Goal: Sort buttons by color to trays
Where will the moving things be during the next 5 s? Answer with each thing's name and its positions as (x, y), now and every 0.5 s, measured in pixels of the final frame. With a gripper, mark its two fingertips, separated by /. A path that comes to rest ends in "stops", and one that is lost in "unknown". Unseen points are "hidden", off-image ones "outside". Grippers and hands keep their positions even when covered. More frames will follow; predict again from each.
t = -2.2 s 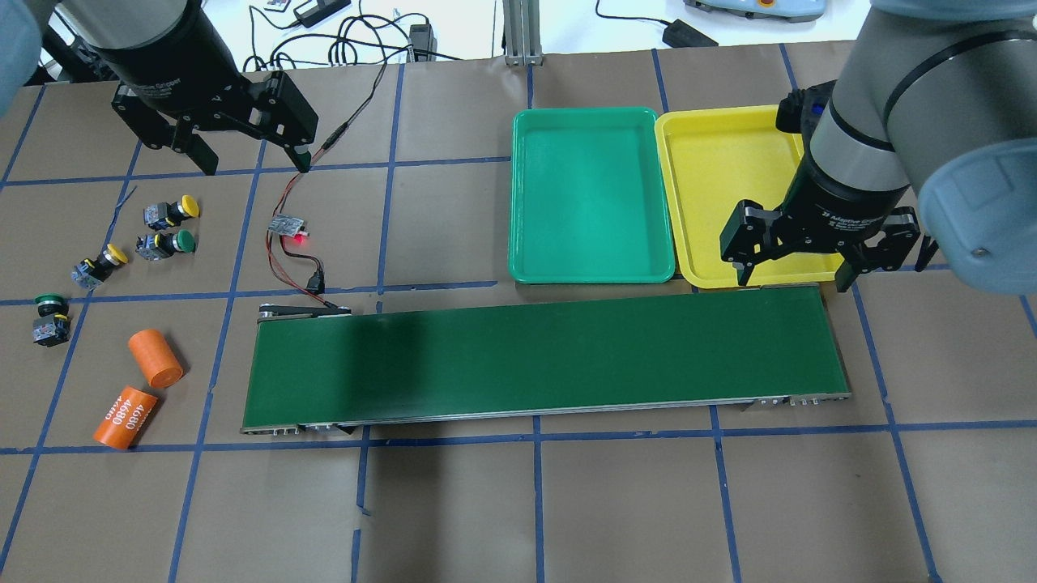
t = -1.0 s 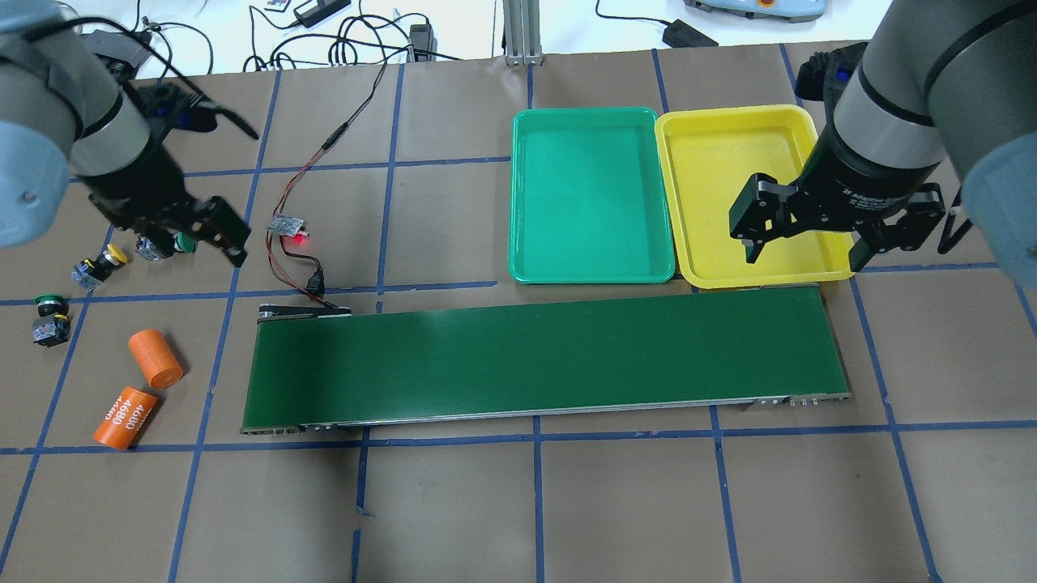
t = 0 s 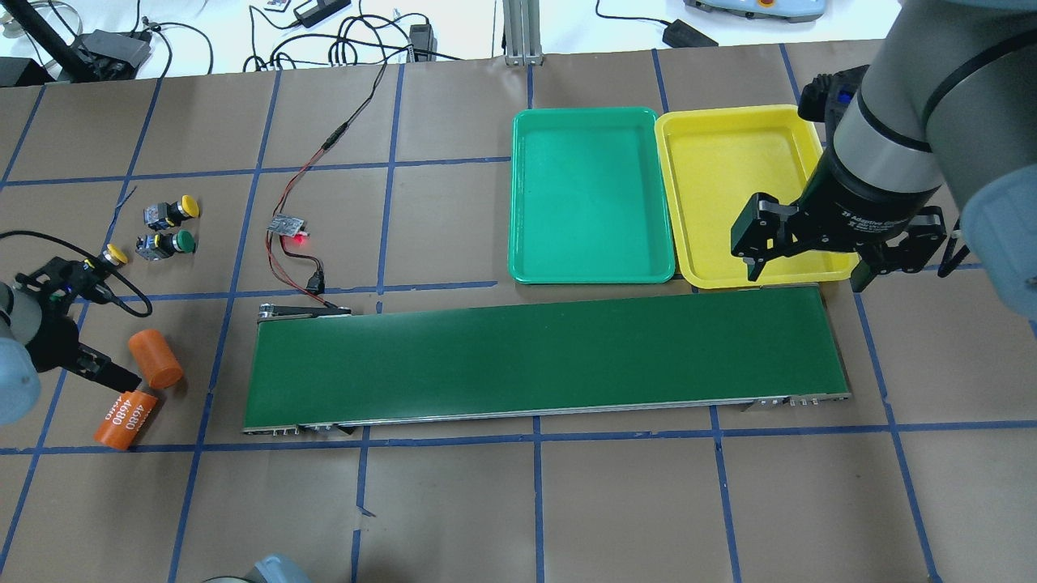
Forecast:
orange cylinder with 4680 print: (125, 418) (126, 418) (128, 408) (154, 375) (254, 350) (286, 371) (301, 379) (311, 381) (324, 380) (339, 378) (353, 377)
robot's left gripper: (86, 359)/(134, 384) (100, 410)/(146, 432) (118, 422)/(142, 433) (133, 367)/(154, 385) (245, 350)/(254, 379) (280, 369)/(285, 401) (283, 361)/(290, 404) (225, 304)/(246, 358) (157, 247)/(189, 287) (123, 207)/(142, 247) (129, 224)/(146, 260)

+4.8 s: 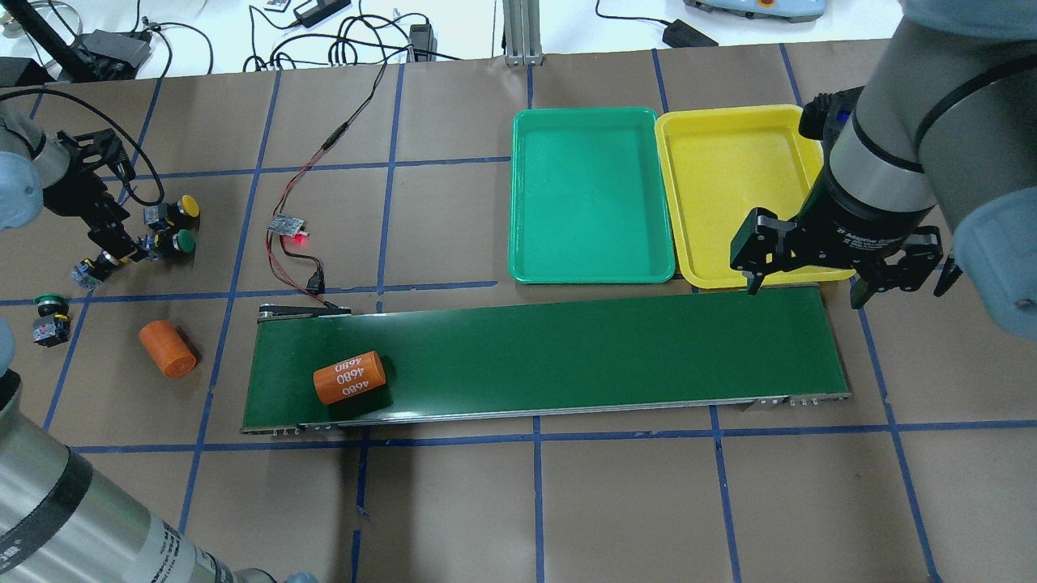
orange cylinder with 4680 print: (348, 377) (361, 376) (373, 375) (386, 374) (399, 373) (413, 372) (431, 366) (438, 355) (453, 350) (468, 350) (483, 348)
green push button: (165, 245) (167, 242) (169, 239) (170, 236) (223, 276) (276, 317) (337, 354) (360, 353) (377, 353) (391, 352) (406, 351)
robot's left gripper: (124, 219)/(141, 255) (136, 229)/(152, 263) (147, 244)/(153, 256) (158, 259)/(170, 263) (214, 316)/(232, 317) (285, 358)/(307, 356) (283, 372)/(329, 366) (226, 297)/(286, 290) (150, 220)/(201, 227) (132, 198)/(165, 222) (148, 207)/(172, 236)
robot's right gripper: (755, 286)/(850, 299) (756, 284)/(850, 298) (760, 286)/(855, 299) (764, 293)/(859, 306) (764, 295)/(859, 308) (764, 297)/(859, 311) (761, 304)/(856, 319) (756, 302)/(850, 317) (748, 299)/(840, 315) (752, 301)/(845, 318) (752, 307)/(845, 323)

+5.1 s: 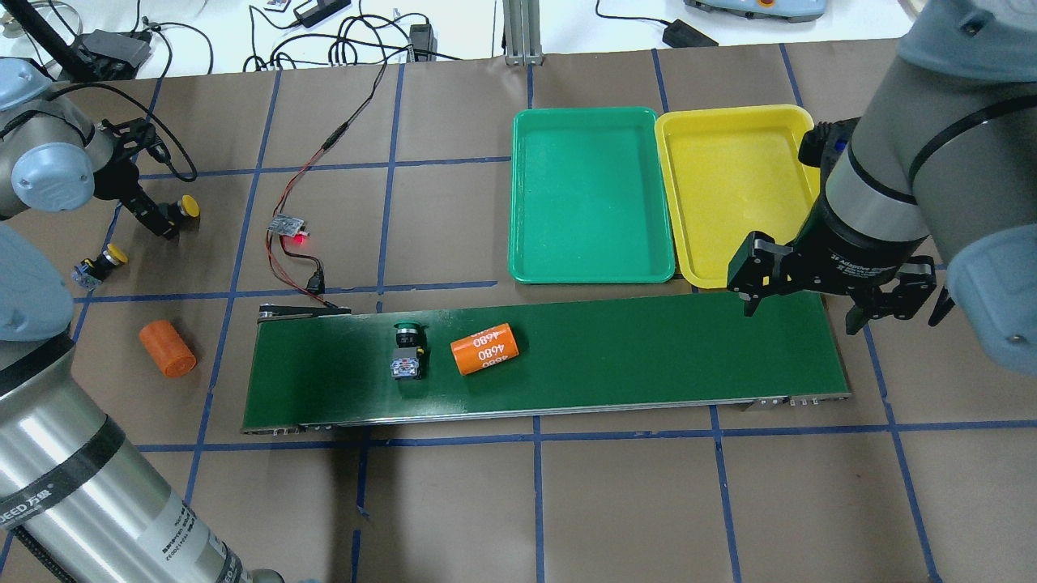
orange cylinder with 4680 print: (484, 348) (493, 348) (510, 347) (528, 346) (541, 345) (555, 343) (568, 343) (582, 342) (595, 342) (609, 340) (621, 339)
plain orange cylinder: (167, 348) (167, 348) (167, 348) hidden hidden (167, 348) (167, 348) (167, 348) (167, 348) (162, 345) (181, 326)
green push button: (408, 351) (417, 350) (432, 349) (450, 348) (464, 347) (477, 346) (491, 345) (504, 344) (517, 343) (530, 342) (543, 341)
yellow push button: (173, 214) (181, 223) (205, 256) (263, 314) (321, 357) (341, 360) (355, 360) (368, 358) (381, 358) (394, 356) (407, 356)
robot's left gripper: (151, 210)/(173, 237) (163, 238)/(177, 248) (192, 277)/(214, 282) (263, 348)/(291, 345) (308, 383)/(339, 378) (254, 345)/(318, 333) (161, 349)/(225, 330) (114, 352)/(174, 328) (130, 357)/(182, 334) (151, 351)/(180, 338) (161, 332)/(191, 316)
robot's right gripper: (752, 308)/(844, 325) (747, 321)/(837, 337) (747, 325)/(837, 341) (745, 332)/(834, 348) (741, 327)/(830, 343) (739, 316)/(827, 332) (736, 305)/(823, 321) (731, 271)/(815, 288) (729, 273)/(811, 289) (725, 276)/(806, 291) (709, 273)/(788, 286)

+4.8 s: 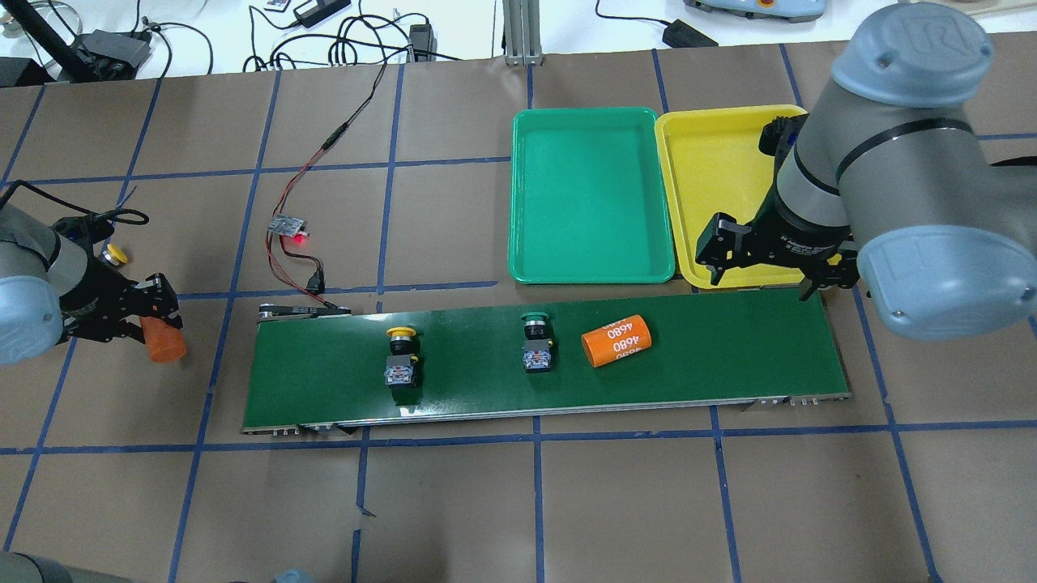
orange cylinder with 4680 print: (616, 340) (627, 339) (642, 338) (656, 338) hidden hidden (703, 335) (714, 333) (727, 332) (741, 331) (755, 330)
plain orange cylinder: (160, 332) (209, 319) (254, 333) (298, 350) (328, 359) (341, 358) (354, 357) (368, 356) (382, 355) (396, 355) (409, 354)
green push button: (538, 342) (550, 340) (563, 339) (577, 339) (591, 338) (601, 337) (604, 306) (618, 243) (615, 192) (604, 180) (601, 186)
yellow push button: (402, 356) (414, 355) (428, 354) (442, 353) (456, 353) (469, 352) (482, 351) (496, 350) (510, 350) (524, 349) (537, 348)
robot's left gripper: (151, 338)/(180, 324) (201, 327)/(229, 306) (290, 351)/(311, 323) (309, 378)/(327, 348) (262, 356)/(305, 305) (142, 329)/(199, 288) (50, 287)/(113, 267) (33, 246)/(88, 249) (62, 251)/(102, 268) (74, 272)/(107, 289) (92, 275)/(106, 281)
robot's right gripper: (719, 276)/(798, 291) (681, 270)/(757, 280) (623, 273)/(694, 281) (569, 280)/(634, 289) (561, 310)/(625, 319) (574, 333)/(628, 340) (592, 315)/(620, 319) (609, 244)/(637, 249) (608, 186)/(633, 191) (596, 170)/(633, 179) (613, 188)/(677, 201)

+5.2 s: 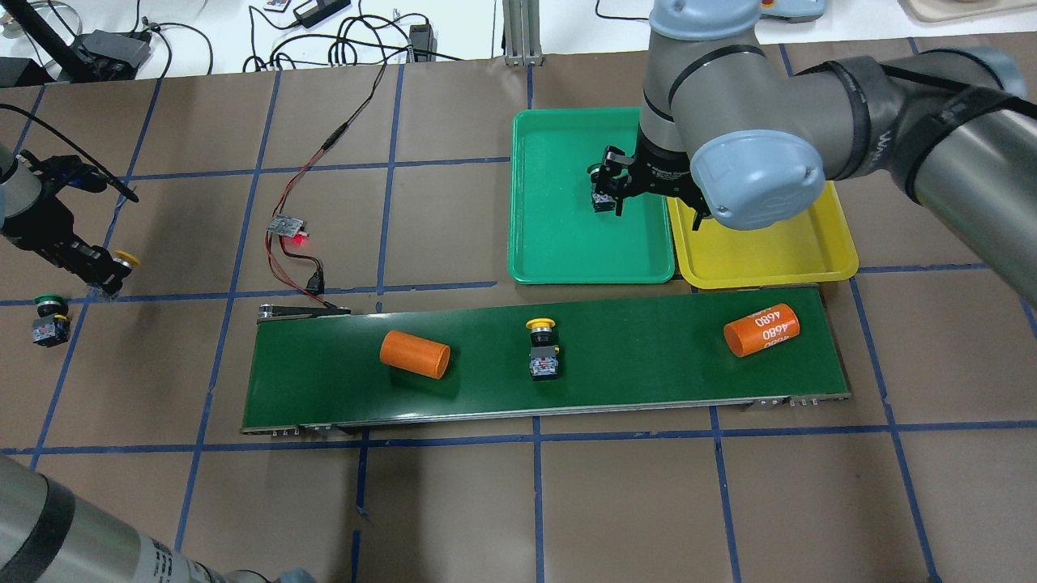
orange cylinder with 4680 print: (762, 329) (773, 323) (784, 324) (799, 323) (816, 320) (839, 322) (869, 309) (883, 288) stops
plain orange cylinder: (415, 353) (430, 353) (439, 353) (452, 351) (471, 351) (484, 350) (498, 349) (512, 348) (526, 348) (538, 346) (551, 346)
yellow push button: (543, 348) (558, 347) (566, 346) (580, 345) (599, 345) (614, 343) (643, 311) (706, 253) (797, 201) (790, 209) (780, 215)
yellow push button: (112, 275) (187, 326) (243, 346) (317, 373) (342, 369) (355, 369) (370, 368) (383, 367) (396, 366) (409, 365) (423, 364)
green push button: (50, 321) (50, 321) hidden hidden hidden (50, 321) (50, 321) (50, 321) (50, 321) (91, 322) (174, 324)
robot's left gripper: (102, 285)/(118, 290) (174, 337)/(195, 339) (267, 368)/(290, 368) (314, 385)/(337, 386) (266, 339)/(316, 341) (122, 323)/(187, 317) (31, 319)/(95, 303) (8, 322)/(68, 306) (22, 325)/(72, 311) (31, 317)/(57, 311) (112, 274)/(139, 272)
robot's right gripper: (626, 212)/(695, 226) (619, 262)/(691, 277) (594, 284)/(664, 296) (580, 303)/(647, 310) (572, 324)/(636, 329) (586, 344)/(638, 347) (623, 327)/(652, 327) (702, 233)/(732, 235) (786, 203)/(815, 206) (765, 209)/(802, 215) (758, 205)/(823, 214)

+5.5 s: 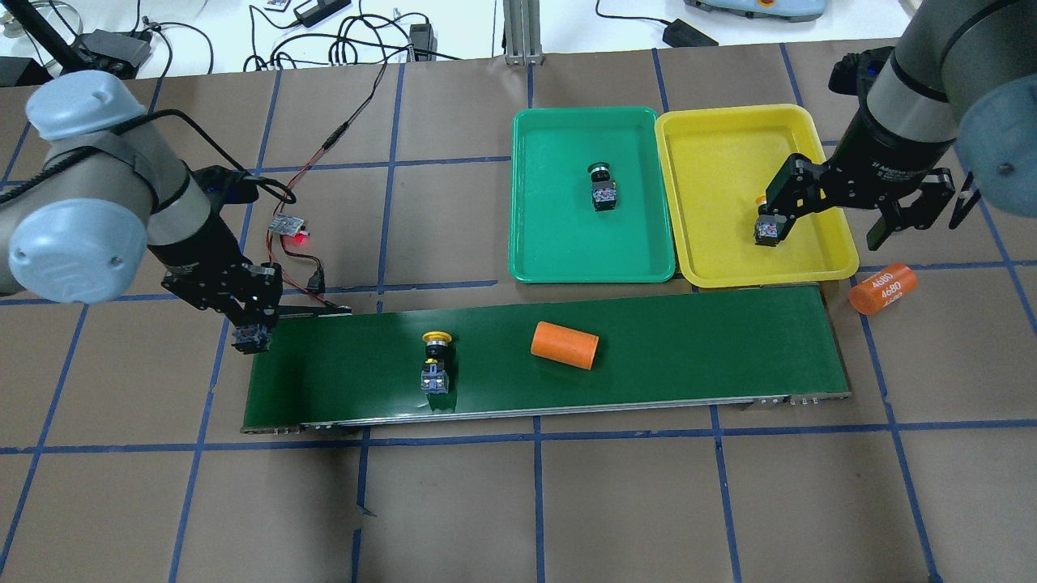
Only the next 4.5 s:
plain orange cylinder: (564, 345) (578, 345) (591, 343) (604, 343) (617, 344) (630, 344) (642, 343) (656, 342) (666, 342) (680, 342)
yellow push button: (436, 363) (448, 362) (461, 361) (474, 361) (487, 360) (500, 360) (513, 358) (526, 358) (535, 357) (550, 356)
green push button: (253, 325) (308, 345) (327, 356) (338, 356) (352, 356) (365, 355) (377, 353) (389, 353) (398, 352) (414, 351)
robot's left gripper: (240, 320)/(267, 319) (300, 346)/(328, 346) (303, 351)/(340, 351) (261, 285)/(330, 285) (233, 199)/(315, 203) (204, 181)/(289, 183) (171, 193)/(254, 189) (192, 213)/(275, 212) (188, 188)/(274, 190) (184, 156)/(271, 156)
robot's right gripper: (783, 230)/(866, 240) (771, 257)/(857, 265) (769, 260)/(854, 267) (767, 265)/(852, 272) (749, 269)/(834, 275) (715, 278)/(799, 279) (686, 274)/(766, 282) (660, 282)/(736, 294) (592, 283)/(662, 298) (558, 300)/(625, 316)

